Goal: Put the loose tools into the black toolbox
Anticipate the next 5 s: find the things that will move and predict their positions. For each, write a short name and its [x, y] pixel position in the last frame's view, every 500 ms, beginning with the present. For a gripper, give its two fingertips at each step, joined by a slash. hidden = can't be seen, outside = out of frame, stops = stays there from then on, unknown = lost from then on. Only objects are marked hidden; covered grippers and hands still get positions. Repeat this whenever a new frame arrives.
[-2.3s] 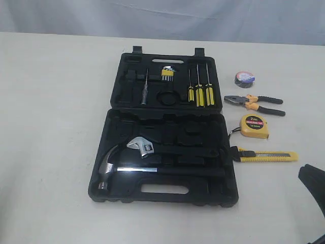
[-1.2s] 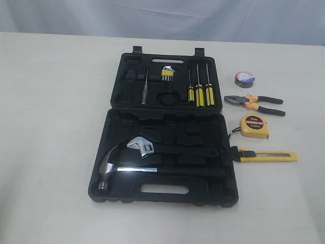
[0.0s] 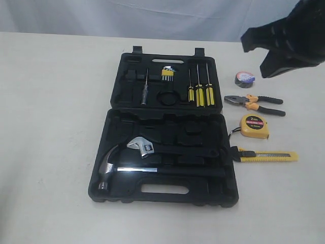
yellow tape measure: [254, 126] [254, 126] [254, 126] [254, 126] [255, 126] [256, 121] [248, 100] [177, 104] [134, 108] [127, 114] [126, 119]
robot's right gripper: [265, 71]/[265, 71] [267, 100]/[267, 100] [255, 100]/[277, 100] [243, 116]/[279, 116] [237, 121]/[272, 121] [240, 130]/[267, 131] [235, 87]/[267, 86] [113, 84]/[145, 86] [117, 111]/[146, 111] [109, 117]/[139, 117] [110, 125]/[139, 123]

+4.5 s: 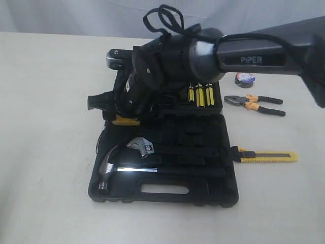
yellow tape measure: [127, 114] [126, 119] [125, 121] [124, 122] [124, 123] stops
robot's right gripper: [109, 117]/[139, 117] [110, 125]/[139, 123] [108, 126]/[140, 123] [100, 111]/[134, 109] [120, 100]/[120, 100] [125, 117]/[126, 117] [125, 113]/[125, 113] [123, 119]/[124, 119] [158, 67]/[158, 67] [242, 43]/[242, 43] [264, 60]/[265, 60]

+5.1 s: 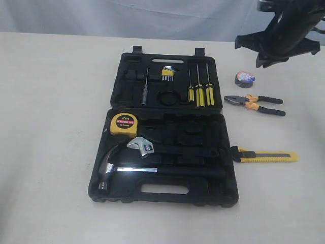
roll of electrical tape: [245, 79] [245, 79] [245, 79] [245, 79] [242, 80] [214, 83] [185, 86] [173, 89] [171, 93] [169, 96] [171, 97]
robot's right gripper: [258, 64]/[264, 64] [235, 64]/[264, 66] [233, 70]/[260, 71] [236, 78]/[263, 79] [239, 80]/[260, 80] [214, 56]/[237, 51] [159, 81]/[181, 73] [155, 94]/[176, 86] [155, 97]/[175, 90] [157, 97]/[177, 89] [155, 98]/[180, 88]

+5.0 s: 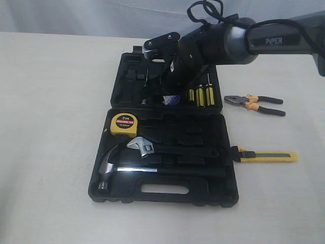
robot's right gripper: [155, 98]/[180, 88] [161, 81]/[171, 77] [166, 97]/[166, 97] [165, 92]/[165, 92] [165, 83]/[165, 83] [189, 58]/[189, 58] [261, 50]/[261, 50] [292, 75]/[292, 75] [293, 77]/[293, 77] [273, 90]/[273, 90] [274, 112]/[274, 112]

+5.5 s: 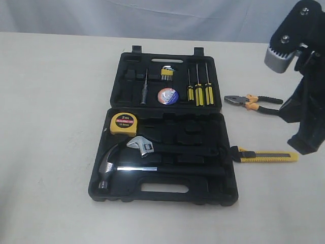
yellow utility knife: [264, 156] [264, 156] [264, 156] [264, 156] [264, 156] [264, 156] [264, 156] [264, 156] [264, 156] [264, 156] [267, 161]
robot's right gripper: [285, 113]/[285, 113] [281, 117]/[281, 117] [274, 130]/[274, 130] [272, 134]/[273, 132] [269, 147]/[277, 118] [262, 154]/[269, 127] [256, 164]/[263, 138] [260, 166]/[264, 148] [260, 165]/[264, 148] [258, 168]/[263, 151] [257, 169]/[261, 152]

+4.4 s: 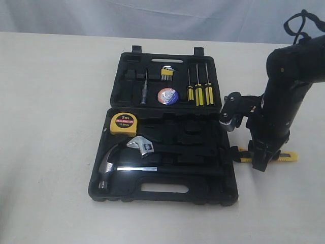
yellow utility knife: [264, 156] [266, 160] [271, 167] [274, 136] [206, 30] [141, 44] [120, 71] [124, 80] [126, 83] stops
robot's right gripper: [258, 165]/[263, 148] [258, 170]/[262, 153] [260, 170]/[265, 159] [262, 142]/[275, 136] outside [111, 33]/[127, 33] [113, 52]/[127, 52] [118, 70]/[131, 69] [115, 72]/[134, 71] [115, 66]/[138, 65] [112, 30]/[138, 33]

